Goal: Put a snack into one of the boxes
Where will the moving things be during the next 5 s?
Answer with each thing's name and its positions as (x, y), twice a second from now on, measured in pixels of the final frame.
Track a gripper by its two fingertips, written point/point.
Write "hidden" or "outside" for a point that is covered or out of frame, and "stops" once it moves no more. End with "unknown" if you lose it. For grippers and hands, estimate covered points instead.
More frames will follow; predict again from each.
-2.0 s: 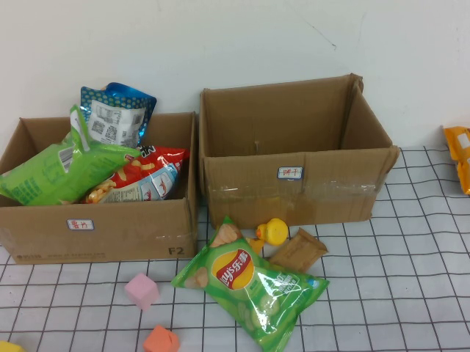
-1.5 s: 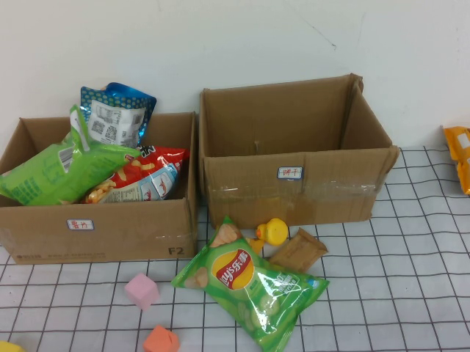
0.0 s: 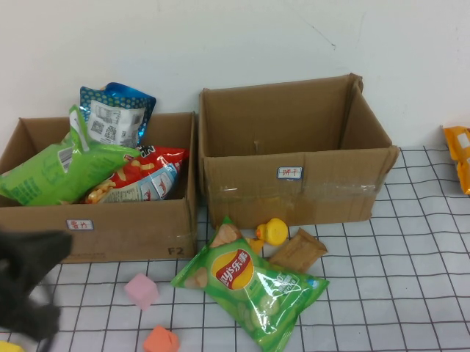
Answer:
green Lay's chip bag: (250, 285) (250, 285) (250, 285) (250, 285) (247, 285) (239, 286) (251, 279) (173, 125) (166, 125) (159, 126) (156, 134)
blue dotted snack bag: (115, 125) (115, 125) (115, 125) (115, 125) (115, 125) (115, 125) (115, 125) (115, 125) (107, 125) (99, 125) (99, 130)
robot's left gripper: (88, 233)/(88, 233) (189, 228)/(189, 228) (240, 247)/(254, 287) (303, 268)/(320, 308) (298, 276)/(313, 314) (279, 294)/(282, 300) (316, 251)/(317, 252) (217, 59)/(218, 59) (187, 50)/(188, 50) (178, 70)/(178, 70) (154, 94)/(169, 96)

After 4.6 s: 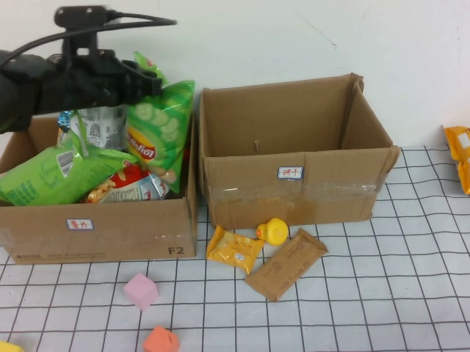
green Lay's chip bag: (158, 126) (158, 135) (165, 140) (169, 144) stops
robot's left gripper: (168, 74)/(168, 74) (148, 93)/(171, 95) (88, 13)/(112, 18) (38, 65)/(38, 65) outside outside outside outside outside outside outside
robot's right gripper: outside outside outside outside outside (449, 256)/(449, 256) (337, 262)/(337, 262) (256, 267)/(257, 256) (221, 265)/(230, 226) (219, 248)/(228, 211) (228, 251)/(238, 216)

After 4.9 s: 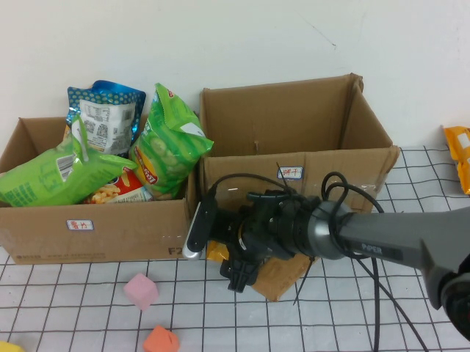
robot's right gripper: (230, 250)/(240, 216) (230, 241)/(237, 222) (224, 239)/(236, 222) (187, 173)/(191, 168) (264, 77)/(277, 70) (299, 27)/(302, 26) outside outside outside outside outside

